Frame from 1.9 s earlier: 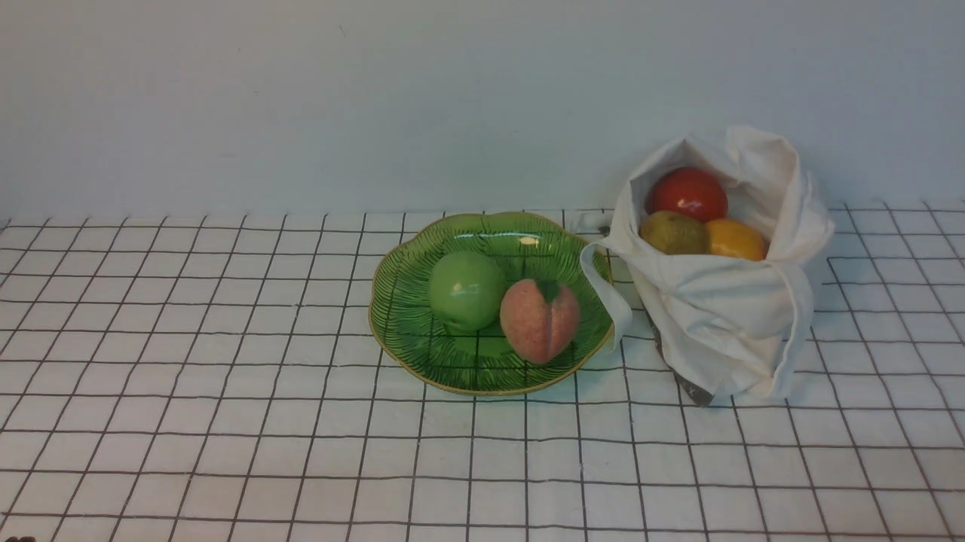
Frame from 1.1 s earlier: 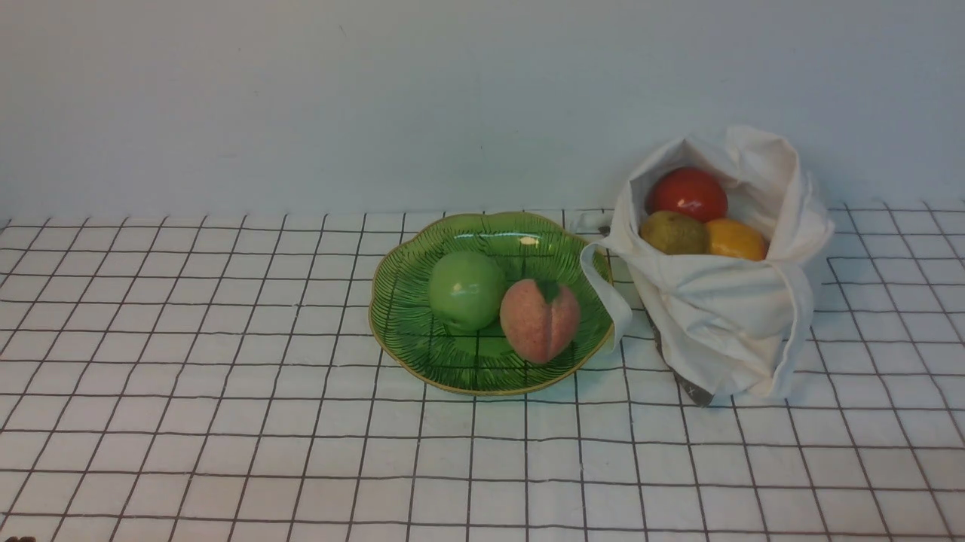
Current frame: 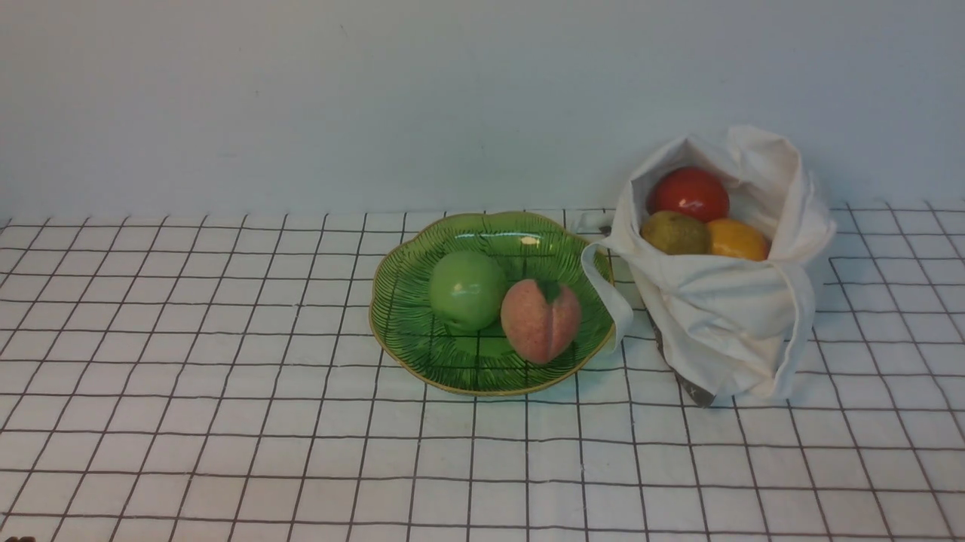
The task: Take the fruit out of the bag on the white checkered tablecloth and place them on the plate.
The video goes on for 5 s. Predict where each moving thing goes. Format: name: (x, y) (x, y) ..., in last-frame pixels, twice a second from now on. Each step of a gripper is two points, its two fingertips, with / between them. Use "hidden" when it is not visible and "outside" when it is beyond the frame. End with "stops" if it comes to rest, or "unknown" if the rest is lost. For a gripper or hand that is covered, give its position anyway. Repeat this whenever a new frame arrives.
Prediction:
brown kiwi: (674, 238) (674, 238) (674, 238) (673, 241) (672, 244) (670, 248) (669, 248) (669, 253) hidden (695, 202) (615, 226)
robot's right gripper: outside (953, 389)/(954, 390) (699, 251)/(738, 249) (653, 221)/(708, 213) (651, 251)/(701, 244) (687, 241)/(694, 240) (681, 200)/(692, 198) (641, 242)/(689, 234) (641, 268)/(685, 261) (663, 238)/(702, 228) (629, 169)/(670, 166)

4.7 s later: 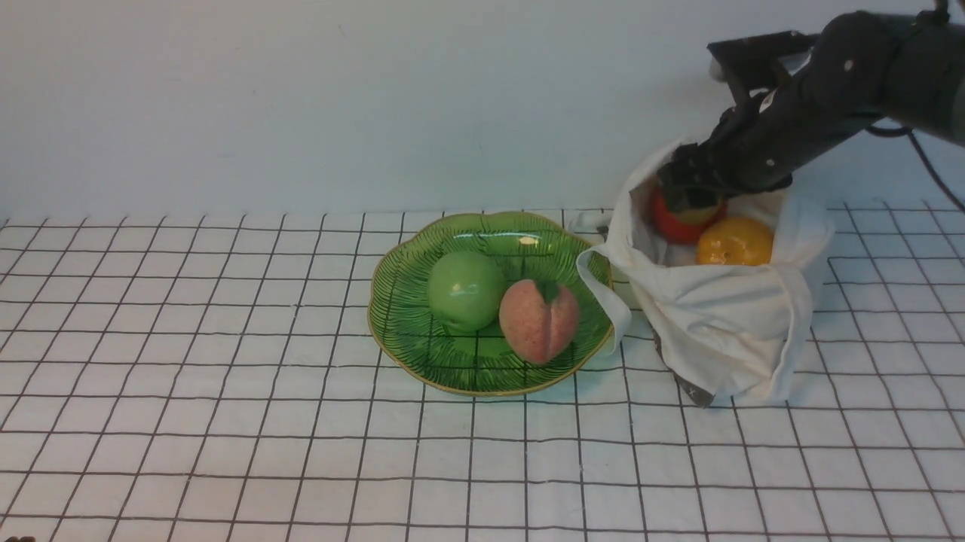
brown kiwi: (695, 202) (561, 242) (477, 305) (427, 336) (421, 322) stops
robot's right gripper: (673, 199)/(714, 189) (545, 223)/(584, 216) (469, 252)/(531, 240) (517, 175)/(566, 150) outside outside outside outside outside outside outside

